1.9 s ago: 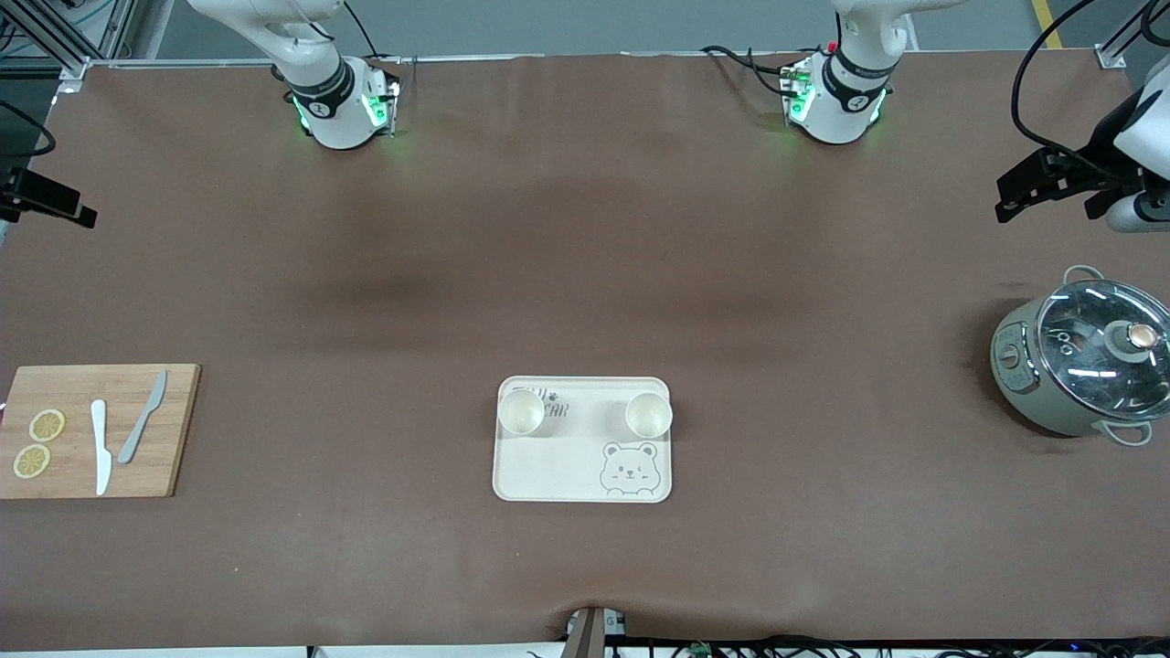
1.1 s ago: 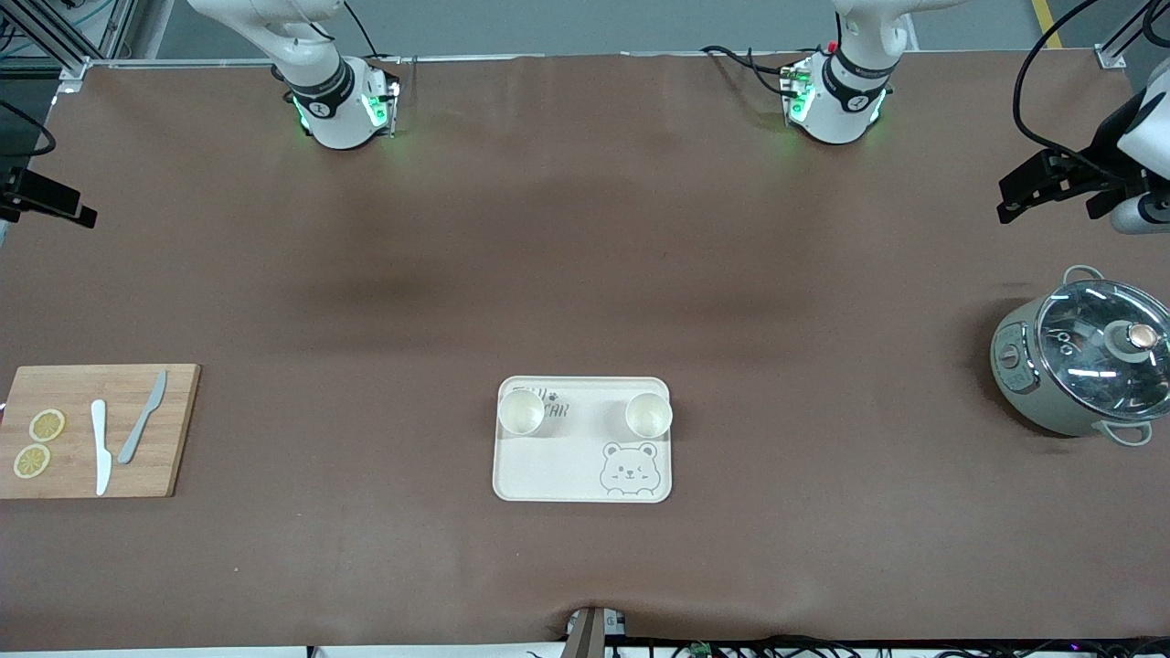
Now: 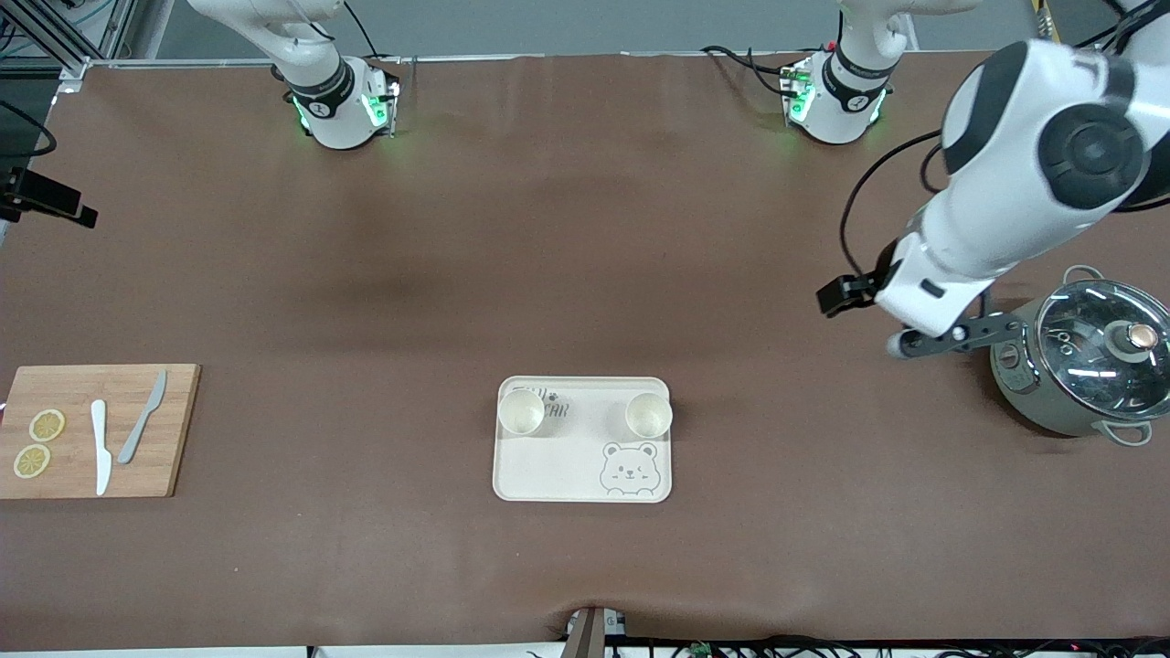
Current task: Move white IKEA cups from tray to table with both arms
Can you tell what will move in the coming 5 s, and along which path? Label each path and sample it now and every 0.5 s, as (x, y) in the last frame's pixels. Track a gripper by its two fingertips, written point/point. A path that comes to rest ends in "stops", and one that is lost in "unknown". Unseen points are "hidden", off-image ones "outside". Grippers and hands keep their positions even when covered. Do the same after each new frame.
white cup: (647, 415) (647, 415) (647, 415) (647, 415) (647, 415) (645, 414) (638, 416) (664, 423) (753, 412) (827, 388) (860, 382)
robot's left gripper: (829, 311)/(894, 300) (727, 357)/(786, 341) (682, 403)/(731, 390) (668, 412)/(700, 403) (656, 409)/(681, 404) (653, 409)/(664, 406) (650, 416)/(652, 415) (662, 424)/(664, 423) (777, 405)/(779, 404) (849, 383)/(851, 382) (875, 379)/(876, 378)
robot's right gripper: (22, 215)/(92, 220) (22, 215)/(92, 220) (22, 215)/(92, 220) (22, 215)/(92, 220) (22, 215)/(92, 220) (22, 215)/(92, 220) (22, 215)/(92, 220) (22, 215)/(92, 220) (35, 221)/(97, 224) (108, 265)/(171, 262) (212, 352)/(269, 348)

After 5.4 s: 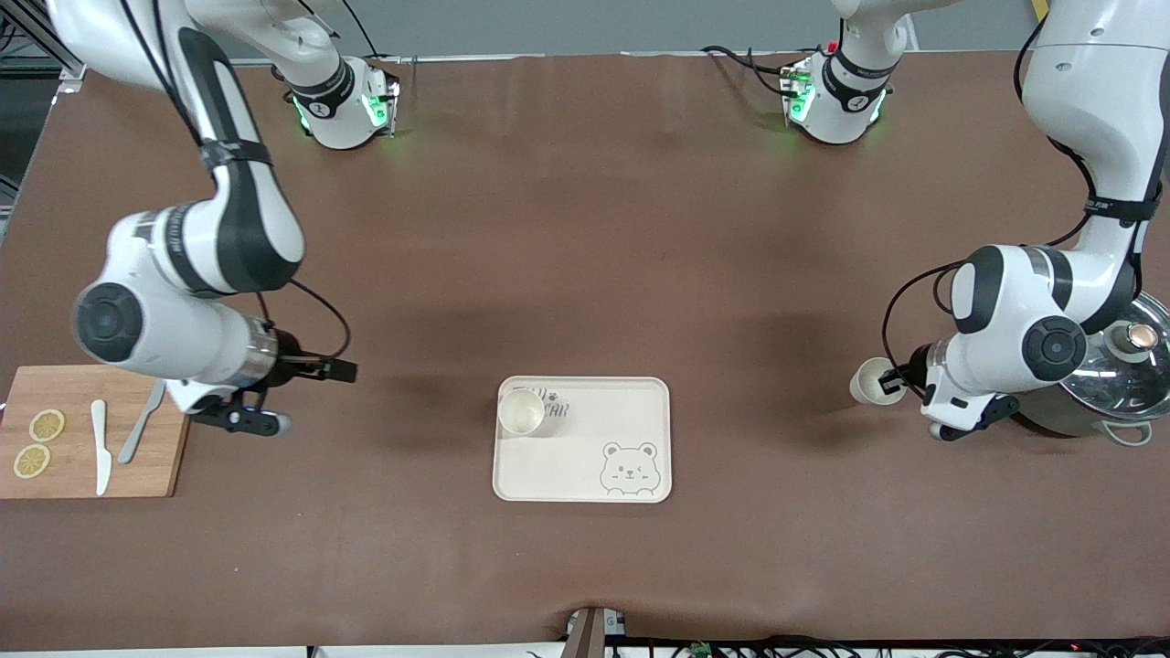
white cup: (876, 382) (866, 380) (856, 378) stops
white cup: (521, 411) (521, 411) (521, 411) (520, 411) (518, 410) (476, 395) (362, 356) (308, 336) (272, 322) (261, 316) (260, 316)
robot's left gripper: (890, 377)/(891, 376) (882, 375)/(884, 375) (865, 377)/(870, 375) (872, 379)/(907, 366) (932, 356)/(984, 340) (1012, 319)/(1071, 302) (1070, 273)/(1142, 257) (1088, 230)/(1168, 212) (1057, 241)/(1132, 226) stops
robot's right gripper: (299, 366)/(352, 374) (428, 372)/(470, 395) (468, 381)/(502, 411) (498, 379)/(528, 403) (511, 396)/(513, 398) (474, 384)/(475, 385) (340, 348)/(341, 348) (226, 315)/(227, 315) (225, 310)/(226, 310) (230, 312)/(236, 311) (186, 315)/(226, 312)

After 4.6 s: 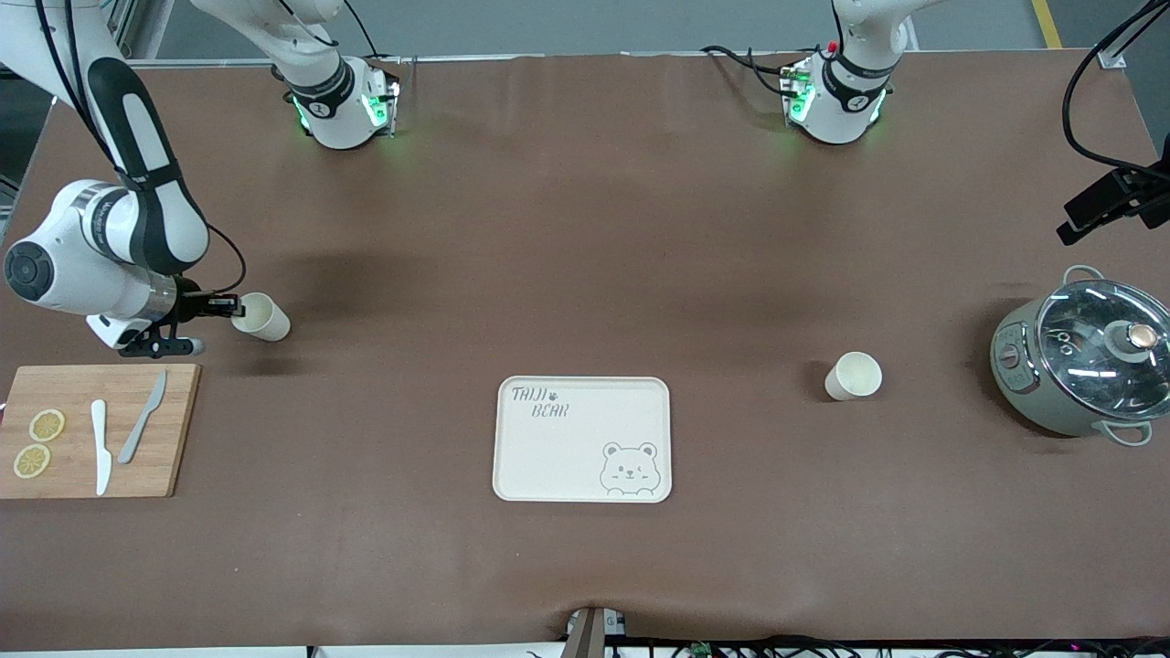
robot's left gripper: (1065, 238)/(1142, 223) (1061, 238)/(1138, 223) (1032, 227)/(1109, 216) (1027, 227)/(1104, 216) (1036, 225)/(1113, 214) (1054, 227)/(1131, 213) (1051, 230)/(1127, 216) (1046, 232)/(1122, 219) (1038, 226)/(1114, 214) (1020, 221)/(1097, 211) (1033, 214)/(1112, 203)
robot's right gripper: (229, 312)/(239, 311) (171, 319)/(216, 315) (45, 343)/(113, 332) (13, 235)/(87, 229) (46, 203)/(122, 202) (24, 198)/(99, 196) stops

